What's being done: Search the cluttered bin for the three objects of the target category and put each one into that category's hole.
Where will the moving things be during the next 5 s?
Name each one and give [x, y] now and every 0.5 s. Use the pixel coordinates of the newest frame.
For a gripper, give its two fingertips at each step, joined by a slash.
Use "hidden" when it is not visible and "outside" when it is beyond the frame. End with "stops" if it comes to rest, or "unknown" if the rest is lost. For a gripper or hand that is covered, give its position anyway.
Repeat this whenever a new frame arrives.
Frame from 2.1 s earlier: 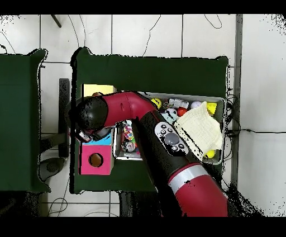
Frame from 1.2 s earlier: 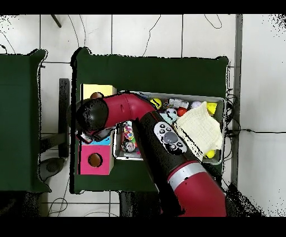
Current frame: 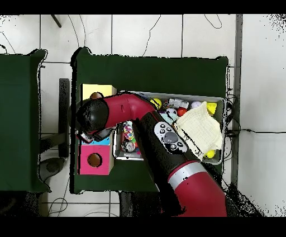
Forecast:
gripper: [94, 135]/[94, 135] [90, 138]/[97, 131] [90, 138]/[97, 131] [92, 136]/[98, 128] [89, 129]/[95, 121] [90, 128]/[95, 120] [91, 128]/[97, 120] [92, 128]/[97, 120] [102, 139]/[108, 130] [111, 145]/[116, 136] [115, 140]/[120, 132]

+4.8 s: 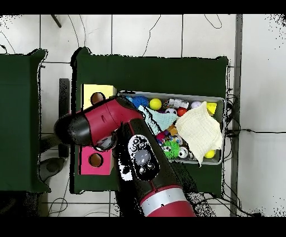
gripper: [113, 144]/[118, 135] [119, 130]/[124, 122] [129, 117]/[135, 109] [132, 98]/[139, 90] [136, 85]/[143, 77] [146, 74]/[153, 67] [165, 68]/[173, 61] [177, 67]/[186, 60] [175, 63]/[184, 57] [167, 66]/[176, 60] [175, 73]/[184, 67]

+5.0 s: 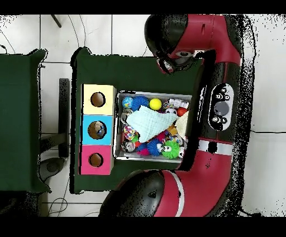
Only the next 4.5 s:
gripper: [175, 73]/[184, 67] [198, 78]/[207, 72] [225, 89]/[235, 82] [230, 87]/[241, 79] [217, 87]/[227, 79] [210, 89]/[220, 81] [205, 92]/[214, 84] [203, 92]/[211, 85] [199, 88]/[208, 81] [185, 91]/[192, 84]

